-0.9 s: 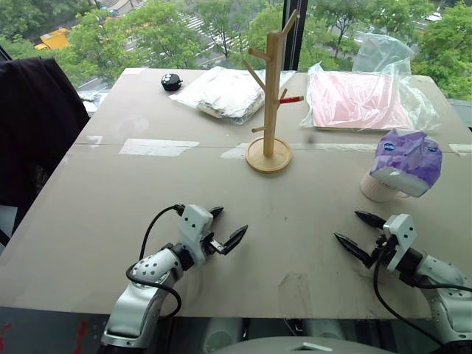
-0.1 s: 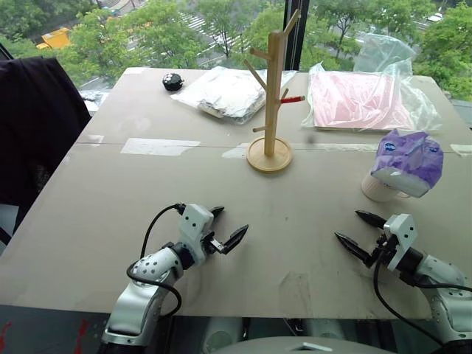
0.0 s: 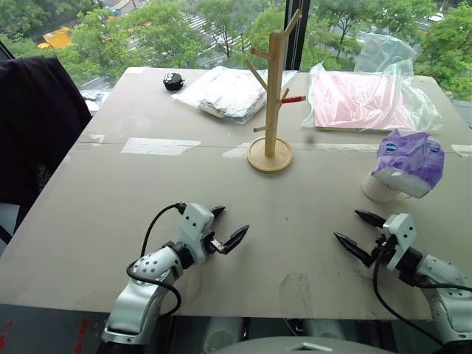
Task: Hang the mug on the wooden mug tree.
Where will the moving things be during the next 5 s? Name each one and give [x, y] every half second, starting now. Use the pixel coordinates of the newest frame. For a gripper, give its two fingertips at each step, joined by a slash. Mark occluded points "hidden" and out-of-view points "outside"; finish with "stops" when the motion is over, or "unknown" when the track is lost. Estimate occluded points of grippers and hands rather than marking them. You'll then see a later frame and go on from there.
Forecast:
purple tissue pack: [408, 163] [409, 161] [411, 160] [415, 157] [418, 152] [461, 165] [466, 213] hidden hidden [466, 210] hidden
pale pink mug: [390, 176] [390, 176] [390, 176] [390, 176] [390, 176] [390, 176] [390, 176] [390, 176] [387, 175] [386, 178] [359, 164]
left gripper: [225, 206]/[249, 225] [251, 188]/[272, 215] [273, 172]/[292, 206] [276, 170]/[295, 206] [280, 170]/[299, 206] [300, 170]/[318, 211] [302, 176]/[319, 216] [301, 178]/[317, 217] [296, 177]/[313, 214] [290, 179]/[308, 216] [264, 164]/[290, 192]
right gripper: [354, 210]/[333, 232] [377, 175]/[350, 203] [398, 146]/[366, 177] [406, 148]/[377, 167] [414, 149]/[387, 154] outside outside [438, 195]/[408, 201] [420, 187]/[395, 191] [410, 186]/[398, 190] [379, 156]/[375, 163]

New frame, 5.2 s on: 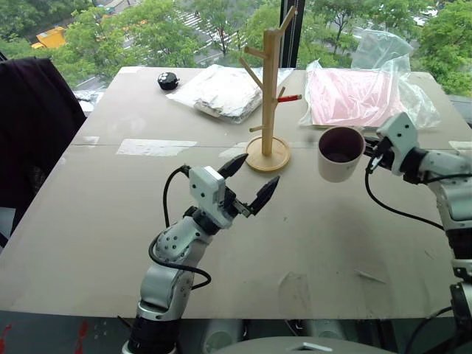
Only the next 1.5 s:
pale pink mug: [341, 153] [307, 121] [288, 122] [283, 127]
left gripper: [248, 153]/[280, 176] [228, 142]/[265, 155] [231, 144]/[269, 158] [235, 145]/[271, 159]
right gripper: [361, 137]/[358, 145] [320, 91]/[317, 97] [301, 76]/[295, 96] [299, 60]/[290, 102]

